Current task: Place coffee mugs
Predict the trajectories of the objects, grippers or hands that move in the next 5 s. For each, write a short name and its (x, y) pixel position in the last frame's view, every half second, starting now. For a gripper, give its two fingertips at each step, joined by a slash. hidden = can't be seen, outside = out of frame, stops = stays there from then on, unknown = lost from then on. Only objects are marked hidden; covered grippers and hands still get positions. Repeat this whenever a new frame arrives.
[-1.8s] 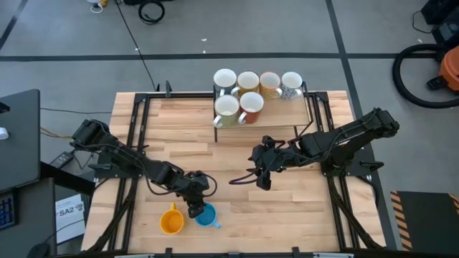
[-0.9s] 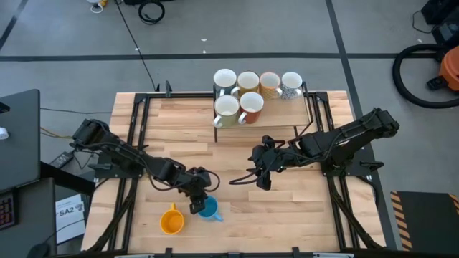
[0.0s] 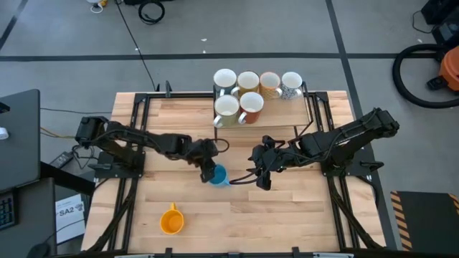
blue mug: (218, 176) (218, 175) (219, 175) (218, 175) (218, 175) (218, 175) (218, 175) (218, 175) (219, 175) (230, 170) (257, 158)
robot's left gripper: (215, 166)/(215, 167) (215, 164)/(216, 166) (215, 164)/(216, 166) (214, 161)/(216, 168) (205, 155)/(207, 162) (201, 152)/(202, 160) stops
robot's right gripper: (247, 170)/(249, 160) (247, 170)/(249, 160) (243, 179)/(244, 170) (236, 184)/(238, 175) (228, 187)/(231, 178) (226, 187)/(230, 178) (226, 185)/(229, 176) (227, 183)/(228, 179) (227, 182)/(228, 179) (233, 179)/(235, 176) (262, 168)/(264, 165)

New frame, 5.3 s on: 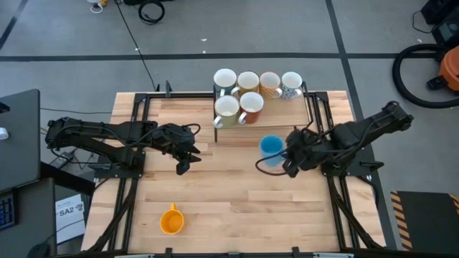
blue mug: (273, 150) (277, 127) (279, 112) (277, 109) (276, 107) stops
robot's left gripper: (200, 153)/(201, 160) (200, 153)/(201, 160) (200, 153)/(201, 160) (200, 153)/(201, 160) (200, 153)/(201, 160) (200, 153)/(201, 160) (200, 153)/(201, 160) (200, 153)/(201, 160) (200, 153)/(201, 160) (196, 161)/(196, 168) (180, 187)/(180, 194)
robot's right gripper: (281, 157)/(283, 154) (288, 133)/(290, 131) (287, 120)/(289, 118) (284, 117)/(287, 115) (280, 116)/(282, 114) (280, 114)/(284, 111) (280, 115)/(284, 112) (279, 115)/(284, 112) (279, 114)/(285, 110) (275, 128)/(281, 123) (274, 145)/(280, 140)

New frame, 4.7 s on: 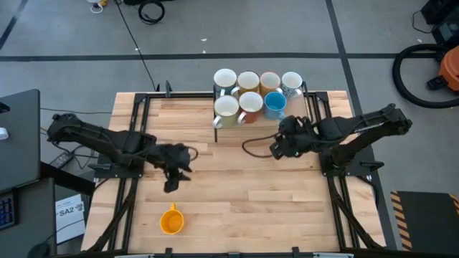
yellow mug: (172, 221) (172, 221) (172, 221) (172, 220) (174, 219) (178, 213) (191, 196) (197, 189) (203, 181) (207, 178) (209, 178)
robot's left gripper: (192, 171)/(192, 179) (167, 195)/(169, 201) (154, 213)/(159, 218) (159, 217)/(164, 222) (162, 215)/(166, 219) (174, 206)/(174, 207) (193, 184)/(193, 185) (205, 172)/(204, 173) (208, 172)/(207, 173) (210, 172)/(208, 174) (213, 172)/(211, 174)
robot's right gripper: (274, 135)/(280, 131) (274, 148)/(279, 143) stops

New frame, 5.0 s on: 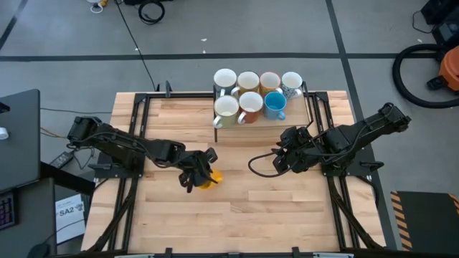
robot's left gripper: (213, 172)/(211, 174) (214, 172)/(212, 174) (218, 172)/(215, 176) (223, 173)/(220, 177) (227, 170)/(224, 174) (220, 171)/(218, 176) (204, 168)/(202, 174) stops
robot's right gripper: (272, 150)/(277, 144) (272, 150)/(277, 144) (272, 150)/(277, 144) (268, 151)/(272, 145) (258, 155)/(262, 149) (239, 177)/(242, 170) (227, 187)/(229, 180) (225, 187)/(228, 180) stops

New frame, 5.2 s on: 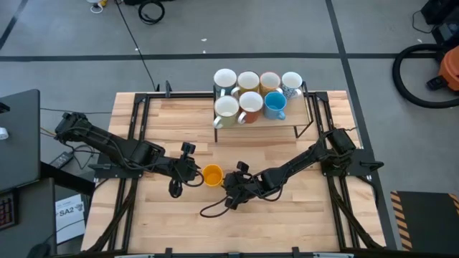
yellow mug: (213, 176) (213, 178) (220, 175) (245, 163) (276, 148) (298, 136) (300, 123) (301, 110) stops
robot's right gripper: (221, 186)/(224, 179) (222, 184)/(223, 181) (228, 183)/(229, 180) (254, 170)/(256, 167) (287, 154)/(288, 151) (310, 143)/(312, 141) (308, 130)/(310, 128) (309, 115)/(312, 113) (305, 112)/(308, 111) (304, 114)/(307, 113) (305, 117)/(308, 116)

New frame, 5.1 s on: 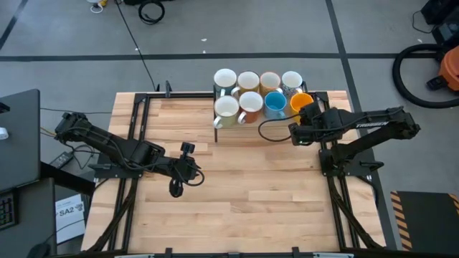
robot's right gripper: (305, 118)/(308, 116) (304, 120)/(308, 118) (304, 117)/(308, 115) (302, 116)/(311, 112) (301, 120)/(310, 116) (301, 128)/(308, 121) (291, 133)/(294, 123) (281, 144)/(281, 133) (286, 144)/(286, 134) (293, 140)/(293, 131) (294, 142)/(294, 133)

